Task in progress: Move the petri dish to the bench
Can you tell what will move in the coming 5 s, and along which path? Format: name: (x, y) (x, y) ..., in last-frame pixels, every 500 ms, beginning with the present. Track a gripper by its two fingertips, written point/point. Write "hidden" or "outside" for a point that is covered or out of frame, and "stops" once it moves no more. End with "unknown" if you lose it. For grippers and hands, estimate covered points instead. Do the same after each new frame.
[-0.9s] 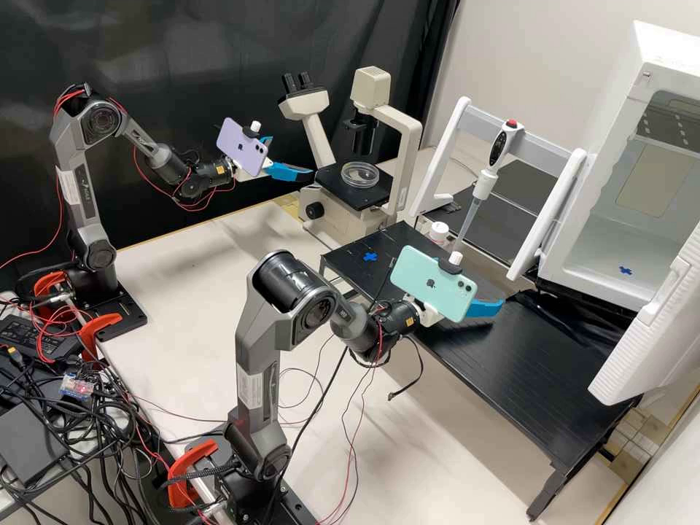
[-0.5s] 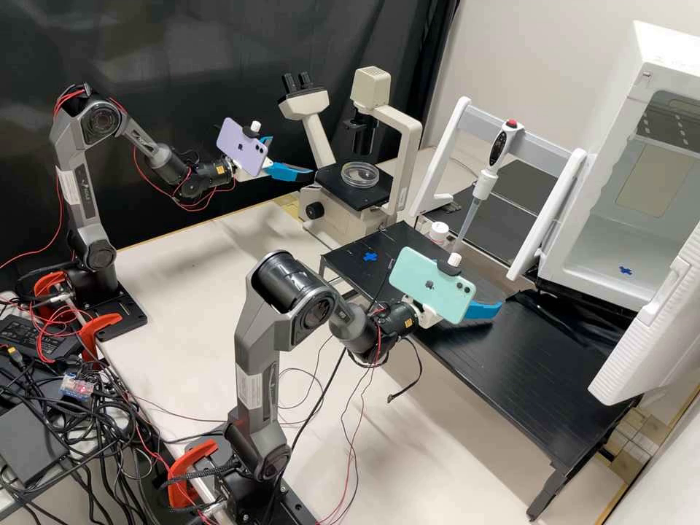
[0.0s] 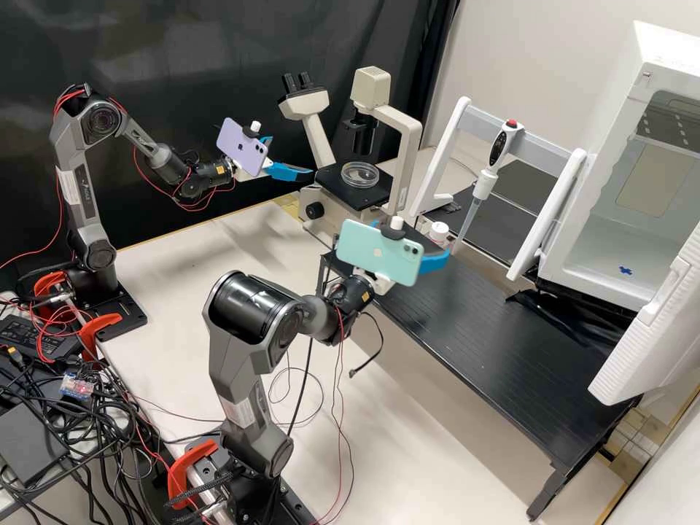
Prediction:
robot's right gripper: (449, 256)/(380, 224) (404, 194)/(334, 181) (379, 164)/(313, 160) (382, 168)/(319, 156) (387, 177)/(327, 163) (372, 182)/(344, 175) (374, 183)/(347, 175) (375, 186)/(348, 179) (377, 189)/(350, 181) (371, 185)/(341, 178) (378, 209)/(346, 201)

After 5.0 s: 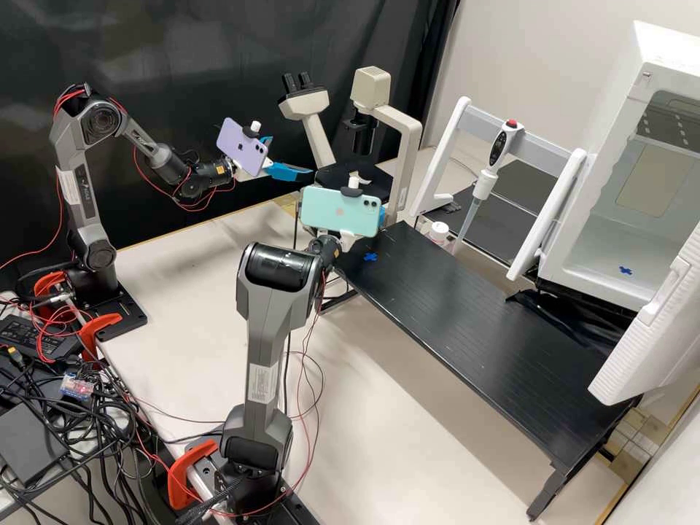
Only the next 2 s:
clear petri dish: hidden (372, 237) (371, 243) (371, 248) (371, 254)
robot's right gripper: (378, 209)/(346, 201) (389, 240)/(357, 229) (403, 261)/(336, 238) (401, 259)/(333, 240) (405, 231)/(329, 209)

